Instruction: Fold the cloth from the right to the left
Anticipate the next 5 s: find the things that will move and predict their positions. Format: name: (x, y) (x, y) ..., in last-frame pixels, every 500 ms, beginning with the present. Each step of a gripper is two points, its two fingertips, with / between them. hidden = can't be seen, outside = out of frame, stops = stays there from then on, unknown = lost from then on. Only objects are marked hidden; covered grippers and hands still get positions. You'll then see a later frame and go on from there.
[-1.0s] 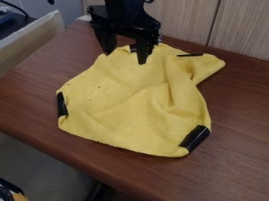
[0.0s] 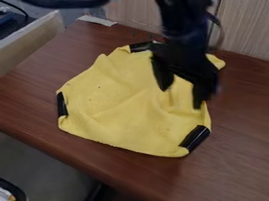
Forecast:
yellow cloth: (139, 101) (139, 101) (139, 101) (138, 101) (140, 100) (139, 91) (132, 83) (131, 82) stops
black robot gripper: (164, 90)/(197, 108) (168, 116)/(195, 133) (172, 141)/(193, 158) (177, 144)/(188, 153) (183, 141)/(192, 147) (179, 91)/(187, 96) (133, 62)/(140, 65) (89, 73)/(97, 75) (76, 91)/(88, 91) (71, 85)/(101, 86) (76, 71)/(107, 77)

